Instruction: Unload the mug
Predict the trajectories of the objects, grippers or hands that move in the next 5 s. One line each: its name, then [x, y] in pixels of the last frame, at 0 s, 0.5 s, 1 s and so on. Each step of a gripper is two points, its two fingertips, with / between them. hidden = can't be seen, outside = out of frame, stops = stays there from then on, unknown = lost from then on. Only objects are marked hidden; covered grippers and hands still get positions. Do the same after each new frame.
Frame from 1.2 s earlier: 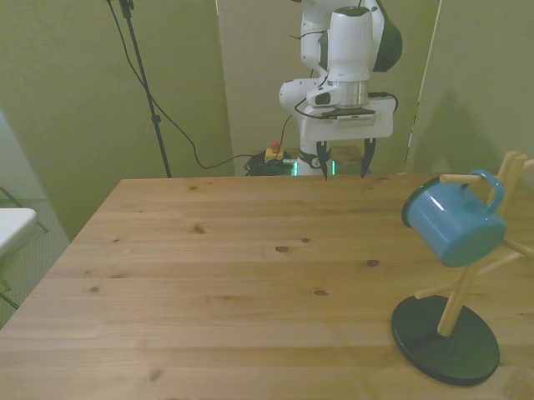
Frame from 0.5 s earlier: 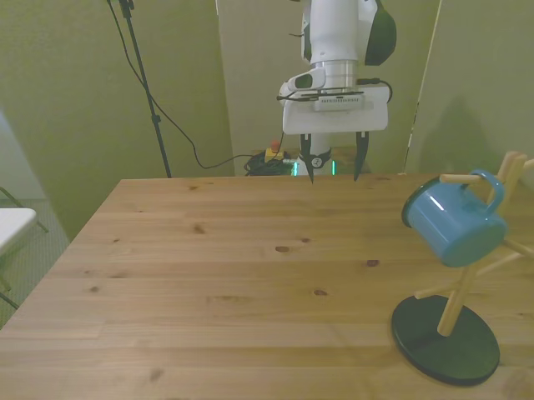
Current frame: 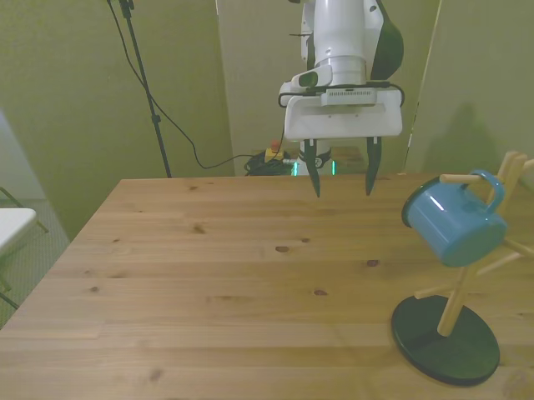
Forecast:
blue enamel mug: [456, 219] [456, 219] [456, 219] [454, 217] [452, 214] [451, 212] [453, 214] [457, 214] [458, 204] [443, 189] [413, 191]
gripper: [321, 193]/[367, 191] [336, 194]/[391, 195] [358, 202]/[419, 205] [368, 208]/[430, 210] [379, 214]/[444, 213] [391, 231]/[458, 228] [396, 228]/[450, 224] [413, 221]/[436, 219] [424, 217]/[425, 217] [411, 198]/[411, 198] [381, 204]/[381, 204]

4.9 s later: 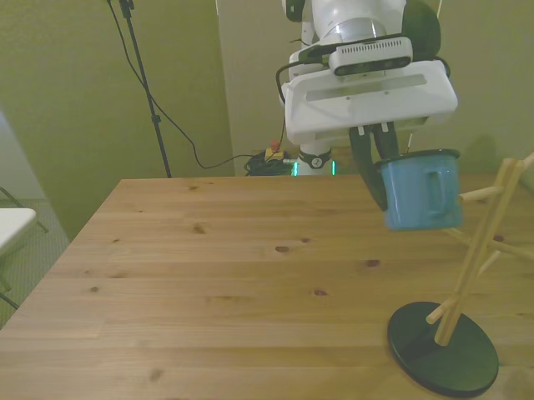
blue enamel mug: [421, 190] [388, 192] [372, 187] [363, 207] [355, 227] [352, 236] [350, 243] [349, 250] stops
gripper: [386, 202]/[386, 202] [357, 203]/[357, 203] [351, 194]/[351, 194] [344, 206]/[344, 206] [333, 232]/[333, 232] [330, 243]/[330, 243] [329, 252]/[329, 252] [330, 253]/[330, 253] [322, 251]/[338, 251] [323, 230]/[359, 228] [348, 196]/[386, 191]

